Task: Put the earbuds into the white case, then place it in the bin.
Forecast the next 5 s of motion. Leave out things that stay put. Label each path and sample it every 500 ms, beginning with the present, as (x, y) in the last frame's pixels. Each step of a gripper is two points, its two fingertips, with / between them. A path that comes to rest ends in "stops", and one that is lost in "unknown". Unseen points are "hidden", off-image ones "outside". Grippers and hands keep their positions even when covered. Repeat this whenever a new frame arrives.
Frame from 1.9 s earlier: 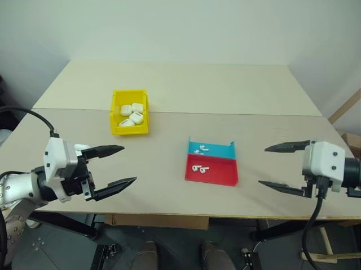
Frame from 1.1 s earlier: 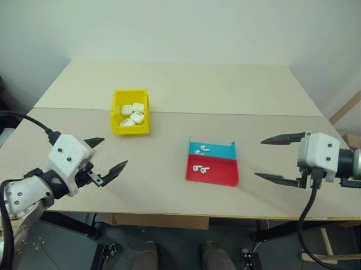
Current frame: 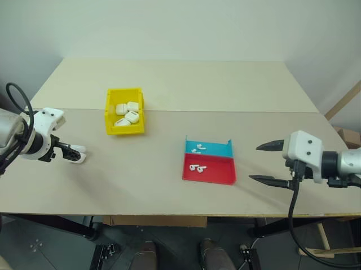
white earbud charging case: (78, 154) (78, 154) (78, 154) (80, 154) (94, 139) (143, 134) (156, 146) (155, 163) (150, 171) stops
left gripper: (69, 146)/(81, 157) (73, 147)/(86, 159) (79, 147)/(91, 159) (78, 147)/(90, 160) (90, 139)/(104, 147) (139, 132)/(154, 144) (157, 138)/(169, 157) (159, 152)/(167, 175) (155, 159)/(161, 183) stops
right gripper: (256, 148)/(249, 176) (258, 148)/(250, 175) (261, 147)/(251, 174) (263, 146)/(252, 172) (264, 144)/(254, 169) (261, 135)/(251, 162) (236, 143)/(230, 171) (217, 153)/(212, 179) (208, 156)/(206, 178) (205, 157)/(204, 175) (204, 159)/(204, 175)

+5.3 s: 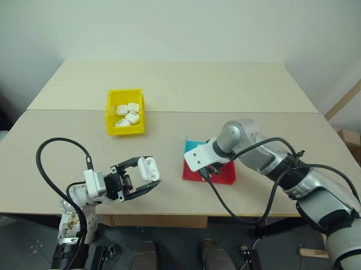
white earbud charging case: (148, 169) (148, 169) (148, 169) (149, 167) (159, 157) (175, 148) (183, 152) (184, 155) stops
white earbud: hidden hidden hidden hidden hidden (215, 114) (207, 118) (195, 137) (187, 143) (187, 146) (190, 149)
left gripper: (152, 157)/(161, 180) (152, 157)/(161, 180) (152, 157)/(160, 179) (152, 155)/(161, 177) (161, 145)/(172, 169) (178, 136)/(189, 162) (187, 140)/(196, 168) (188, 142)/(197, 172) stops
right gripper: (204, 161)/(203, 175) (203, 162)/(202, 174) (202, 164)/(202, 173) (202, 163)/(201, 169) (208, 139)/(206, 147) (214, 108)/(210, 120) (206, 111)/(202, 125) (193, 130)/(191, 143) (185, 136)/(184, 149) (184, 133)/(183, 153) (187, 126)/(185, 159)

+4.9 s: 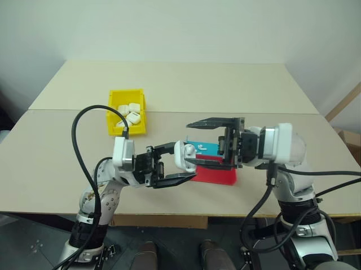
white earbud charging case: (185, 156) (179, 158) (152, 175) (156, 175) (160, 174) (162, 172) (163, 172) (163, 172) (164, 171) (167, 167) (173, 158)
white earbud: (190, 150) (183, 151) (155, 169) (158, 168) (162, 166) (164, 164) (165, 165) (165, 165) (165, 164) (168, 160) (175, 151)
white earbud: (202, 147) (202, 147) (201, 147) (201, 147) (201, 147) hidden hidden hidden hidden hidden (201, 118)
left gripper: (188, 143)/(197, 174) (182, 146)/(191, 175) (156, 163)/(162, 189) (158, 163)/(166, 188) (162, 161)/(170, 186) (164, 159)/(172, 184) (165, 159)/(173, 184) (165, 160)/(173, 184) (166, 159)/(174, 183) (168, 154)/(177, 179) (175, 146)/(184, 172)
right gripper: (186, 126)/(184, 159) (191, 124)/(190, 154) (202, 118)/(201, 137) (199, 129)/(199, 144) (198, 138)/(198, 150) (198, 140)/(198, 151) (198, 143)/(198, 151) (197, 144)/(197, 150) (197, 141)/(197, 147) (199, 126)/(198, 132) (201, 115)/(199, 122)

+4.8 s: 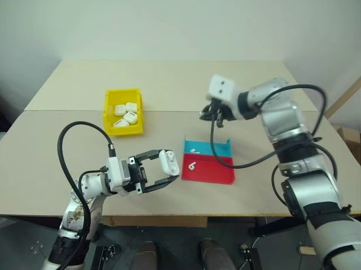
white earbud charging case: (169, 163) (179, 152) (188, 141) (192, 137) (192, 139) (192, 138) (192, 138) (196, 136) stops
white earbud: (171, 156) (181, 145) (192, 133) (195, 129) (196, 131) (195, 132) (194, 131) (198, 129) hidden hidden hidden
white earbud: (201, 114) (201, 124) (200, 133) (198, 139) (198, 141) (198, 144) (197, 143) (201, 141) (201, 143) hidden hidden
left gripper: (171, 150)/(179, 175) (181, 139)/(190, 166) (192, 129)/(201, 156) (196, 125)/(204, 153) (197, 126)/(205, 156) (196, 125)/(204, 154) (195, 125)/(204, 153) (197, 125)/(205, 150) stops
right gripper: (201, 112)/(200, 118) (201, 120)/(198, 129) (201, 128)/(196, 139) (198, 133)/(194, 145) (198, 136)/(194, 148) (199, 137)/(190, 156) (210, 130)/(204, 148) (191, 112)/(190, 115) (179, 129)/(181, 133) (185, 134)/(186, 137) (192, 120)/(192, 123)

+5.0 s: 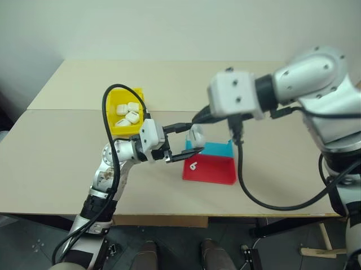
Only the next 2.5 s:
white earbud charging case: (197, 136) (175, 124) (126, 78) (128, 91) (131, 104) (133, 115)
left gripper: (195, 124)/(204, 148) (174, 112)/(185, 138) (120, 77)/(135, 83) (126, 94)/(141, 105) (132, 110)/(147, 127) (135, 138)/(148, 160)
right gripper: (192, 120)/(192, 123) (224, 100)/(225, 102) (235, 121)/(235, 123) (241, 132)/(242, 134) (248, 143)/(248, 145) (259, 157)/(259, 159)

